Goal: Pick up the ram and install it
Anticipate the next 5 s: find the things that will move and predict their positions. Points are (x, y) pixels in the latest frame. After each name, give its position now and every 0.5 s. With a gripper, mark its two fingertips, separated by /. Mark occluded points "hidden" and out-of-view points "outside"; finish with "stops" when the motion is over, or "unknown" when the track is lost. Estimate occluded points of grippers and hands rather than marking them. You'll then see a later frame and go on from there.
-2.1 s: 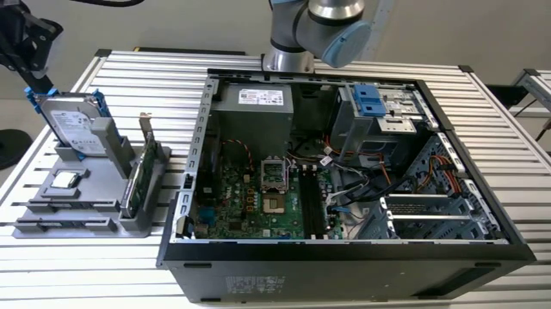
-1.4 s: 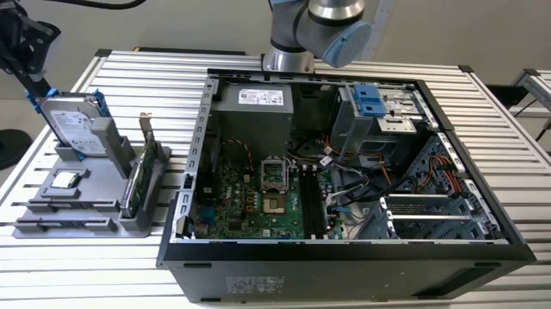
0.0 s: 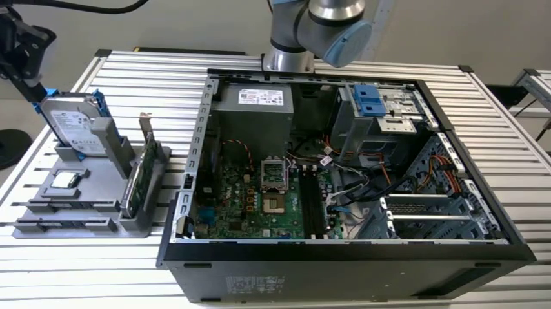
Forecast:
gripper: (39, 101)/(39, 101) (38, 103)/(38, 103) (36, 105)/(36, 105) (35, 106)/(35, 106) (34, 107)/(34, 107) (34, 108)/(34, 108) (33, 109)/(33, 109) (33, 110)/(33, 110) (32, 111)/(32, 111) stops

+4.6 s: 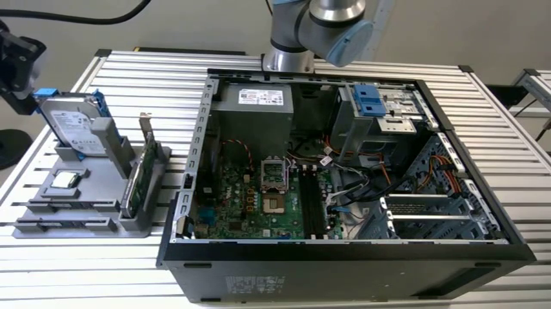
gripper: (30, 113)/(30, 113) (29, 115)/(29, 115) (28, 116)/(28, 116) (27, 118)/(27, 118) (26, 119)/(26, 119) (26, 120)/(26, 120) (24, 123)/(24, 123) (21, 128)/(21, 128) (18, 132)/(18, 132) (16, 135)/(16, 135) (14, 138)/(14, 138)

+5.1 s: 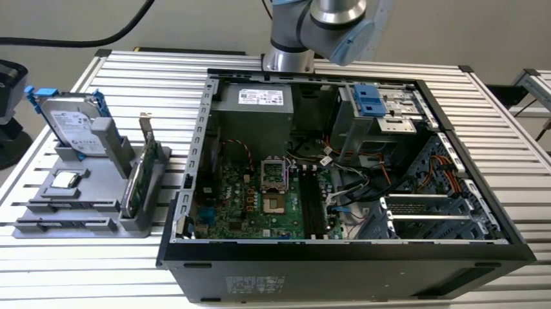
gripper: (14, 138)/(14, 138) (13, 140)/(13, 140) (11, 143)/(11, 143) (10, 145)/(10, 145) (8, 147)/(8, 147) (7, 149)/(7, 149) (6, 151)/(6, 151) (4, 153)/(4, 153) (3, 155)/(3, 155) stops

